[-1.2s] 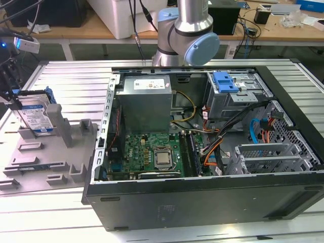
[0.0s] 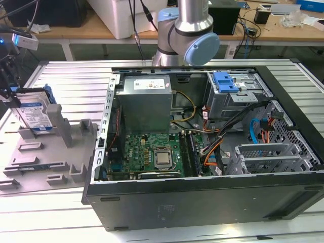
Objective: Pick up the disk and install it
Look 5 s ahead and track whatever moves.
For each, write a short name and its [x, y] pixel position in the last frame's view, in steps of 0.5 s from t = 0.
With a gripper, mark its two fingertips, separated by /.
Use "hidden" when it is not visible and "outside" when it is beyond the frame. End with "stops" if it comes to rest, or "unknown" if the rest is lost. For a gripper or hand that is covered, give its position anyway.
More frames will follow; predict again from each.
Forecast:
hard disk in blue caddy: [35, 110] [34, 108] [33, 107] [31, 105] [30, 102] [29, 100] [27, 98] [26, 96] [24, 94] [23, 91] [22, 89]
gripper: [18, 102]/[14, 109] [17, 100]/[13, 107] [16, 98]/[12, 105] [14, 96]/[10, 103] [13, 94]/[8, 101] [11, 91]/[7, 98] [9, 89]/[5, 95] [7, 86]/[3, 92] [6, 83]/[1, 90] [4, 81]/outside [2, 78]/outside

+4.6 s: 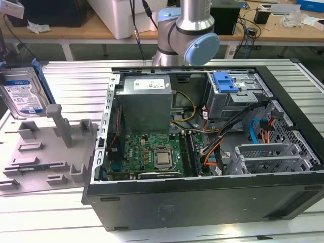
hard disk in blue caddy: [23, 91] [21, 88] [20, 86] [19, 84] [17, 80] [16, 77] [15, 74] [14, 70] [12, 67] [11, 63] [10, 60]
gripper: [4, 80]/outside [2, 77]/outside [1, 75]/outside outside outside outside outside outside outside outside outside

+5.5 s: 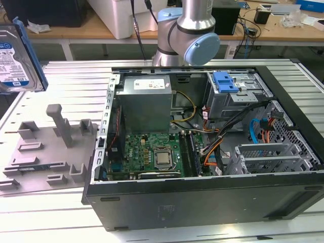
hard disk in blue caddy: [9, 57] [9, 55] [9, 54] [10, 52] [14, 52] [19, 51] [24, 50] [30, 50] [35, 49] [42, 48] [49, 48]
gripper: outside outside outside outside outside outside outside [5, 35]/outside [11, 34]/[6, 40] [18, 33]/[13, 39] [26, 32]/[22, 38]

